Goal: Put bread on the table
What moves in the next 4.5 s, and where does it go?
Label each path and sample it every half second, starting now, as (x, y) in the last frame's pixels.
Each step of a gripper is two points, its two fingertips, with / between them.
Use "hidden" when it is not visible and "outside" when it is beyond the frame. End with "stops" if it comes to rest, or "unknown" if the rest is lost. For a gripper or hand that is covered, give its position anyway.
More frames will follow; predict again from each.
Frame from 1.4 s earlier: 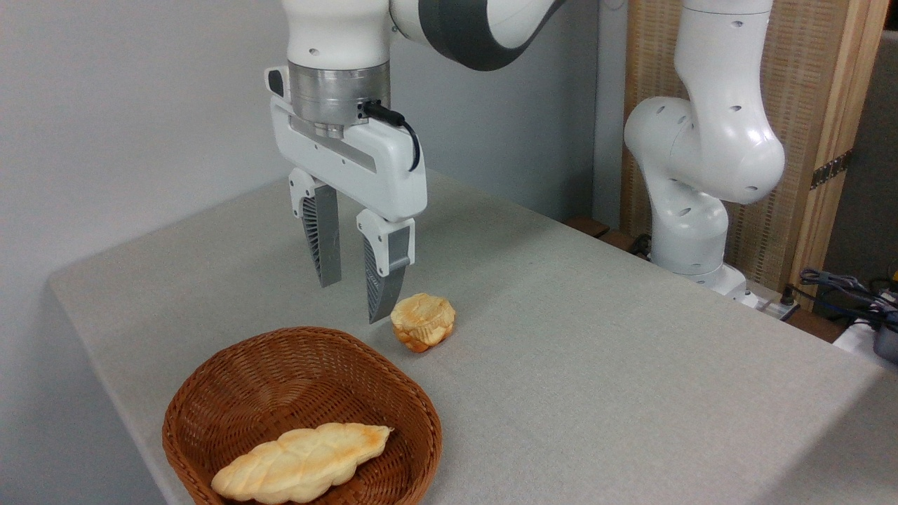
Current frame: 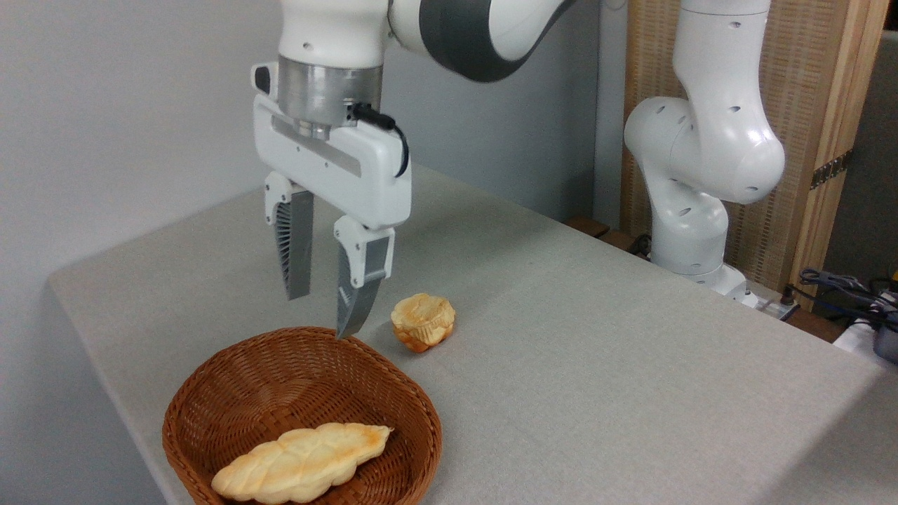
long braided bread: (300, 463) (301, 464) (301, 466) (302, 467) (302, 467) (296, 447) (354, 355) (425, 351) (459, 346) (446, 344)
robot gripper: (299, 296)/(347, 335) (297, 347)/(340, 390) (296, 398)/(334, 445) (295, 449)/(328, 499) (299, 450)/(323, 492) (292, 422)/(314, 463) (345, 332)/(370, 366) (407, 316)/(438, 342) (430, 297)/(469, 324) (408, 283)/(455, 318)

